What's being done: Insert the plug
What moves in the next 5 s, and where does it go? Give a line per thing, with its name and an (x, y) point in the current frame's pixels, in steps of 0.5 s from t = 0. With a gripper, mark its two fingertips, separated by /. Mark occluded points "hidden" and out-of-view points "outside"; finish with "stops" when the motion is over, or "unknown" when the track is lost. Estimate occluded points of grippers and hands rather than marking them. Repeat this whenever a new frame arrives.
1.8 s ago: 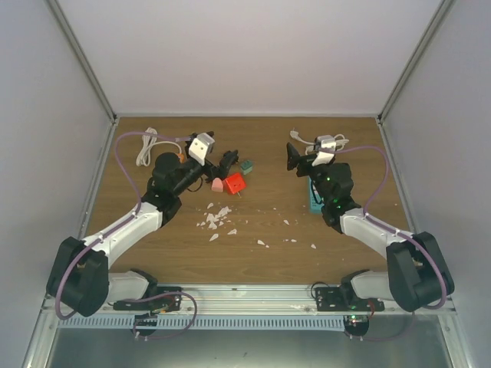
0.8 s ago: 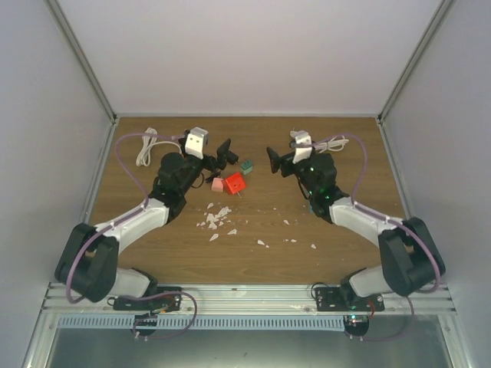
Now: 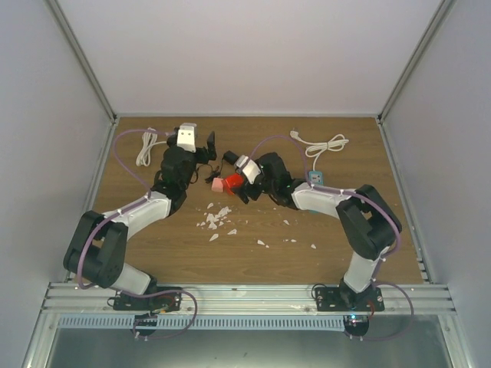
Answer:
red cube socket: (234, 183) (233, 184) (233, 184) (234, 185) (235, 207) (231, 218) hidden (253, 199) stops
robot's left gripper: (185, 130)/(214, 133) (181, 131)/(210, 132) (179, 132)/(208, 132) (177, 132)/(205, 132) (173, 131)/(201, 131) (168, 133)/(195, 132) (169, 133)/(196, 133) (190, 153)/(214, 156) (208, 193)/(226, 198) (210, 191)/(227, 194) (213, 187)/(228, 191)
robot's right gripper: (231, 190)/(246, 169) (228, 185)/(245, 167) (224, 191)/(241, 175) (230, 188)/(242, 178) (229, 214)/(241, 202) (226, 222)/(239, 210) (238, 207)/(257, 198) (260, 189)/(287, 184) (258, 192)/(285, 187) stops

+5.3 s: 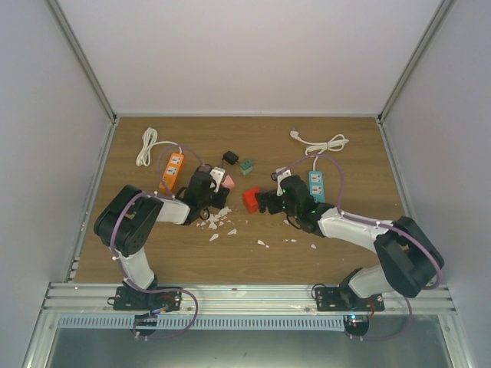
robot's left gripper: (222, 188)/(229, 191) (217, 188)/(239, 196) (220, 182)/(244, 184) (219, 181)/(239, 181) (219, 184)/(234, 185) (221, 198)/(245, 207) (209, 187)/(233, 190) (217, 183)/(240, 187) (219, 181)/(241, 183) (224, 182)/(234, 183) (226, 204)/(235, 209)
robot's right gripper: (256, 195)/(280, 188) (253, 200)/(277, 193) (255, 202)/(278, 195) (256, 204)/(280, 196) (255, 204)/(277, 195) (254, 205)/(277, 196) (254, 205)/(276, 196) (254, 209)/(276, 201) stops

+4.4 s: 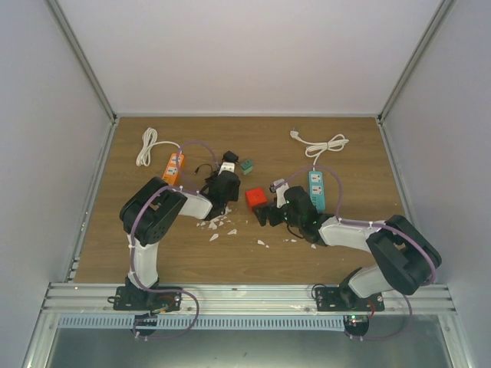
red cube socket: (255, 199) (255, 199) (255, 199) (255, 199) (255, 201) (259, 214) (263, 226) (263, 226) (262, 225) stops
pink plug adapter: hidden hidden (241, 219) (239, 221) (238, 225) (239, 233) (241, 243) (246, 245) (248, 244) stops
robot's left gripper: (225, 181)/(233, 183) (224, 201)/(234, 205) (238, 218)/(245, 226) (236, 219)/(244, 227) (233, 222)/(241, 230) (238, 233)/(245, 242) (239, 240)/(246, 250) (244, 241)/(252, 251) (243, 238)/(251, 248) stops
robot's right gripper: (253, 209)/(275, 200) (252, 208)/(274, 199) (250, 206)/(270, 197) (244, 203)/(264, 194) (246, 200)/(260, 193) (254, 215)/(268, 209) (257, 228)/(271, 222) (255, 228)/(270, 221) stops

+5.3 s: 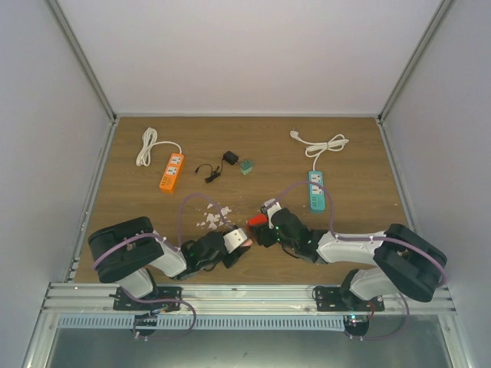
pink plug adapter: (245, 241) (244, 240) (244, 240) (246, 239) (246, 238) (242, 242) (240, 243) (239, 241) (238, 238) (237, 236) (238, 234)
robot's left gripper: (242, 237)/(249, 247) (241, 234)/(248, 245) (242, 235)/(249, 245) (242, 234)/(249, 244) (244, 231)/(252, 240) (237, 237)/(244, 248) (238, 237)/(244, 247) (235, 236)/(242, 246) (235, 233)/(243, 242) (236, 231)/(242, 240) (236, 229)/(243, 238)
robot's right gripper: (250, 228)/(265, 220) (250, 228)/(264, 221) (250, 228)/(265, 220) (249, 228)/(264, 220) (250, 226)/(266, 218) (243, 235)/(257, 225) (242, 235)/(256, 224) (239, 235)/(253, 224) (239, 231)/(254, 223) stops

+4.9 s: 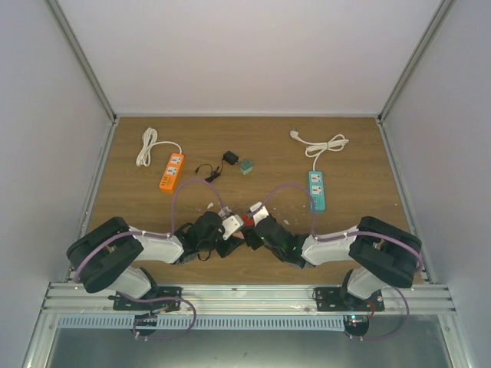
red cube socket: (250, 223) (249, 222) (248, 222) (247, 222) (247, 222) (244, 223) (240, 225) (241, 221) (242, 221) (240, 214) (242, 210)
pink plug adapter: (238, 234) (237, 233) (236, 232) (235, 232) (234, 232) (231, 233) (228, 236) (228, 231) (228, 228) (226, 220) (228, 218)
robot's left gripper: (236, 229)/(243, 238) (235, 227)/(242, 236) (234, 226)/(241, 236) (234, 226)/(241, 235) (232, 227)/(239, 236) (232, 228)/(239, 236) (228, 221)/(242, 240) (231, 214)/(243, 235) (236, 217)/(244, 234) (232, 209)/(240, 221) (233, 201)/(242, 214)
robot's right gripper: (237, 230)/(251, 220) (235, 228)/(250, 219) (235, 227)/(250, 218) (234, 227)/(249, 217) (233, 227)/(248, 218) (233, 228)/(247, 219) (231, 233)/(244, 224) (231, 227)/(244, 220) (233, 226)/(247, 219) (234, 230)/(250, 217) (246, 227)/(263, 217)

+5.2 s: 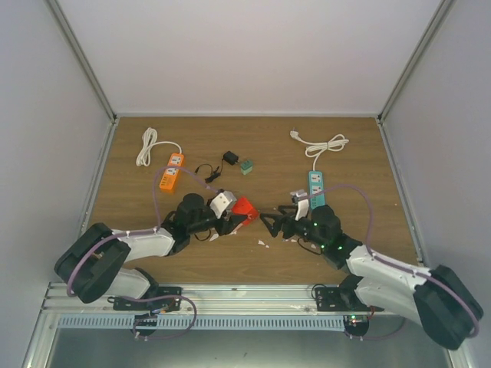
red cube socket: (244, 210) (255, 229) (256, 236) (245, 231) (238, 222) (237, 223) (236, 224) (235, 224) (235, 225) (235, 223) (234, 219)
pink plug adapter: (231, 219) (242, 231) (242, 236) (230, 231) (223, 220) (222, 221) (220, 222) (219, 224) (219, 226) (219, 225) (218, 221)
robot's left gripper: (237, 203)/(246, 216) (248, 220)/(257, 233) (251, 228)/(258, 244) (240, 221)/(242, 239) (238, 211)/(235, 228) (236, 216)/(232, 232) (239, 203)/(234, 232) (236, 184)/(241, 215) (235, 175)/(245, 208) (220, 165)/(239, 191) (189, 152)/(216, 157)
robot's right gripper: (261, 216)/(279, 208) (272, 215)/(291, 210) (274, 216)/(292, 209) (269, 222)/(285, 213) (264, 223)/(279, 214) (253, 224)/(268, 212) (250, 237)/(260, 218) (244, 237)/(249, 211) (242, 239)/(245, 215) (238, 236)/(241, 212) (237, 228)/(239, 214)

